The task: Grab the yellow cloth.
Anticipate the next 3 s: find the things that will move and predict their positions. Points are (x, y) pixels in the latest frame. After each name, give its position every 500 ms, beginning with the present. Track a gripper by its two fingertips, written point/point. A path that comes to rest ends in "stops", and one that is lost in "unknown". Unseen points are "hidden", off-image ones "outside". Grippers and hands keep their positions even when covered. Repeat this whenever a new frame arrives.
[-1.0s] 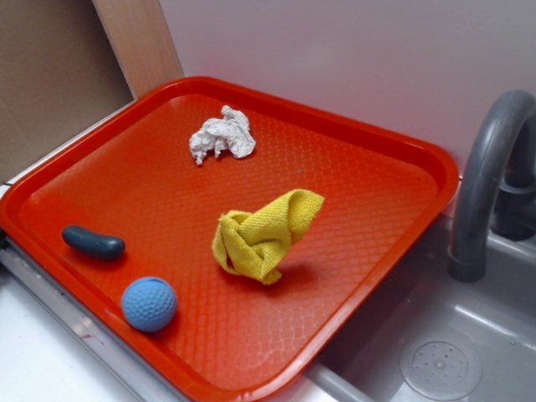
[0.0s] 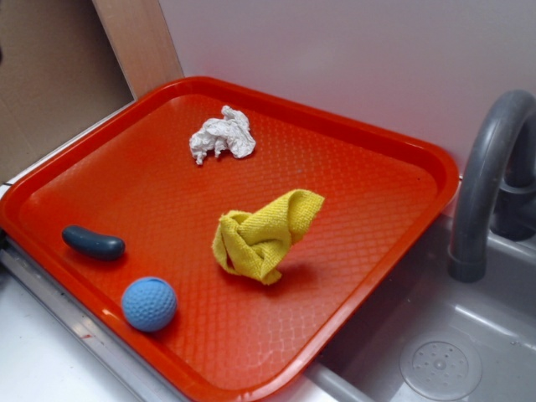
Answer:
yellow cloth: (265, 235) (265, 235) (265, 235) (283, 239) (327, 239) (258, 226) (120, 97)
robot's right gripper: outside (127, 91)/(101, 120) (237, 181)/(195, 216) (280, 250)/(231, 293) (300, 266)/(272, 297) (249, 256)/(238, 276) (121, 109)/(123, 119)

